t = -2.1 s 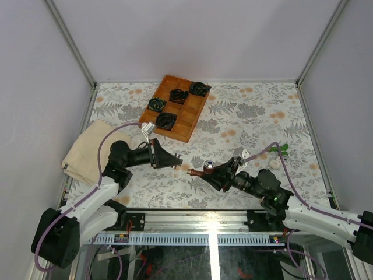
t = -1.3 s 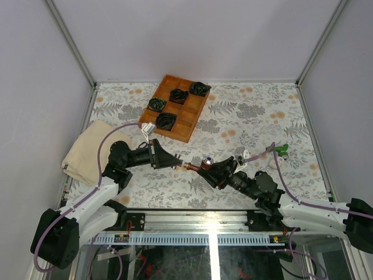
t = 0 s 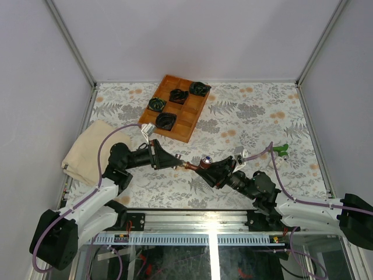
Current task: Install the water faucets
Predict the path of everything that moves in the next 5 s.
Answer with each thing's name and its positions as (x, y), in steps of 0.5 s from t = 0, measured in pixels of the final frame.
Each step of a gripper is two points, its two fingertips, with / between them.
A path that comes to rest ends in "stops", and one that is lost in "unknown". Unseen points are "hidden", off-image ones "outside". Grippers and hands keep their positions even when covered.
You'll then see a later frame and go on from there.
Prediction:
silver metal pipe fitting: (178, 162) (178, 163) (178, 161) (176, 158) (175, 160) (175, 160) (177, 156) (179, 155) (180, 154) (179, 156) (179, 159)
robot's left gripper: (183, 162)/(183, 162) (183, 163)/(183, 163) (183, 162)/(183, 162) (181, 159)/(181, 160) (180, 162)/(179, 163) (179, 163)/(179, 165) (183, 158)/(182, 162) (185, 158)/(185, 167) (182, 152)/(184, 167) (181, 151)/(183, 160) (183, 160)/(183, 162)
robot's right gripper: (196, 169)/(199, 165) (197, 170)/(199, 166) (195, 168)/(197, 166) (194, 166)/(195, 165) (193, 167)/(193, 167) (193, 168)/(193, 168) (195, 163)/(194, 163) (196, 162)/(195, 163) (199, 161)/(198, 161) (198, 162)/(198, 162) (197, 166)/(197, 166)

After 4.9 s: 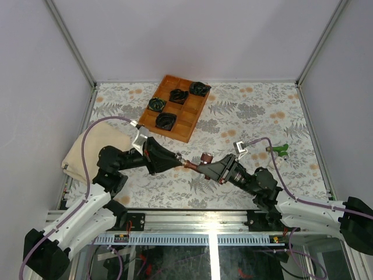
reddish-brown faucet: (202, 165) (201, 167) (200, 170) (202, 169) (206, 166) (210, 167) (211, 169) (209, 171) (209, 171) (209, 171) (210, 168)
silver metal pipe fitting: (179, 159) (178, 161) (177, 166) (179, 165) (183, 159) (187, 161) (188, 164) (186, 168) (186, 169) (186, 167) (186, 163)
robot's left gripper: (183, 160)/(183, 162) (182, 164)/(182, 167) (182, 168)/(181, 172) (185, 165)/(181, 183) (180, 143)/(184, 170) (166, 144)/(175, 149) (176, 159)/(180, 153) (183, 167)/(187, 161) (188, 171)/(190, 166) (189, 170)/(191, 167) (191, 169)/(192, 168)
robot's right gripper: (197, 166)/(197, 166) (196, 169)/(195, 169) (196, 171)/(194, 172) (198, 170)/(196, 172) (201, 166)/(200, 167) (208, 166)/(208, 164) (206, 171)/(207, 168) (204, 174)/(205, 171) stops

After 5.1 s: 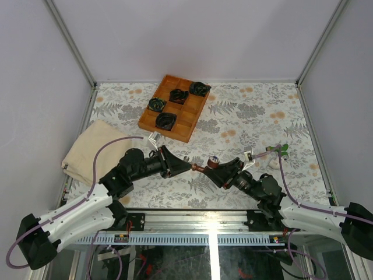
robot's right gripper: (203, 170)/(205, 167) (204, 163)/(204, 162) (203, 162)/(202, 162) (203, 163)/(202, 164) (206, 165)/(205, 165) (208, 164)/(207, 165) (208, 164)/(207, 165) (207, 165)/(206, 165) (208, 164)/(207, 164) (207, 164)/(205, 165) (204, 164)/(202, 167)

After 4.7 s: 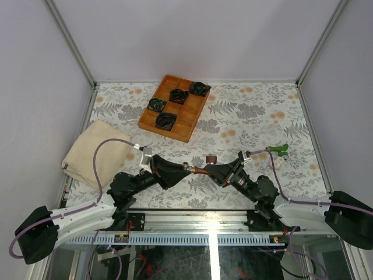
reddish-brown faucet: (209, 167) (207, 167) (203, 176) (197, 187) hidden hidden hidden hidden hidden (198, 179) (207, 177)
silver metal pipe fitting: (186, 167) (184, 166) (181, 165) (174, 160) (163, 162) (159, 164) (156, 164) (154, 164) (154, 164) (158, 164) (165, 166)
robot's left gripper: (189, 167)/(190, 170) (187, 166)/(188, 169) (185, 165)/(186, 168) (178, 160)/(179, 162) (166, 163)/(168, 162) (161, 164)/(162, 164) (159, 165)/(161, 164) (158, 165)/(159, 164) (156, 165)/(157, 164) (161, 166)/(163, 165) (168, 167)/(170, 167)
robot's right gripper: (205, 166)/(203, 168) (203, 165)/(201, 167) (204, 169)/(202, 171) (204, 167)/(209, 168) (190, 191)/(206, 186) (192, 194)/(206, 187) (194, 192)/(209, 185) (194, 185)/(203, 183) (183, 181)/(191, 181) (197, 177)/(200, 181) (208, 171)/(211, 178)

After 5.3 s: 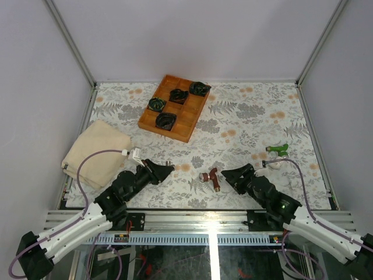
reddish-brown faucet: (212, 178) (212, 178) (212, 178) hidden (195, 177) (195, 177) (195, 177) (195, 176) (194, 171) (195, 174) (197, 181)
silver metal pipe fitting: (169, 166) (170, 167) (168, 165) (165, 166) (169, 170) (173, 173) (176, 173) (176, 172) (177, 172) (175, 169) (171, 167)
robot's left gripper: (172, 168)/(173, 167) (175, 168)/(176, 168) (171, 168)/(173, 168) (167, 166)/(168, 166) (171, 170)/(172, 169) (176, 174)/(177, 173) (178, 174)/(179, 173) (179, 172)/(180, 171) (180, 172)/(181, 171) (179, 167)/(180, 167) (174, 167)/(175, 167)
robot's right gripper: (222, 172)/(227, 179) (215, 174)/(229, 177) (208, 183)/(223, 185) (173, 180)/(186, 177) (203, 176)/(217, 178) (199, 176)/(210, 179) (194, 174)/(201, 178) (191, 174)/(196, 178) (190, 170)/(192, 172) (195, 173)/(198, 174) (195, 184)/(200, 183)

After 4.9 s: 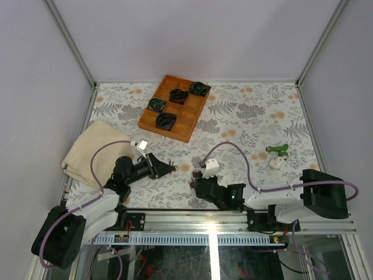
reddish-brown faucet: (196, 180) (199, 185) (207, 177) (206, 180) (206, 180) (208, 169) (209, 156) (214, 160) (211, 167) (206, 172) (206, 170)
silver metal pipe fitting: (171, 167) (170, 167) (170, 167) (170, 167) (170, 167) (171, 165) (174, 160) (176, 160) stops
robot's left gripper: (174, 167)/(175, 167) (172, 169)/(174, 169) (172, 169)/(174, 169) (173, 169)/(174, 168) (173, 169)/(174, 169) (175, 166)/(175, 166) (176, 157)/(176, 157) (178, 158)/(177, 158) (182, 159)/(182, 159) stops
robot's right gripper: (195, 184)/(200, 183) (199, 190)/(204, 188) (204, 181)/(209, 180) (204, 187)/(209, 186) (203, 188)/(207, 187) (204, 172)/(207, 172) (201, 158)/(202, 157) (210, 165)/(211, 162) (204, 177)/(205, 174) (204, 174)/(206, 170) (200, 177)/(203, 173)

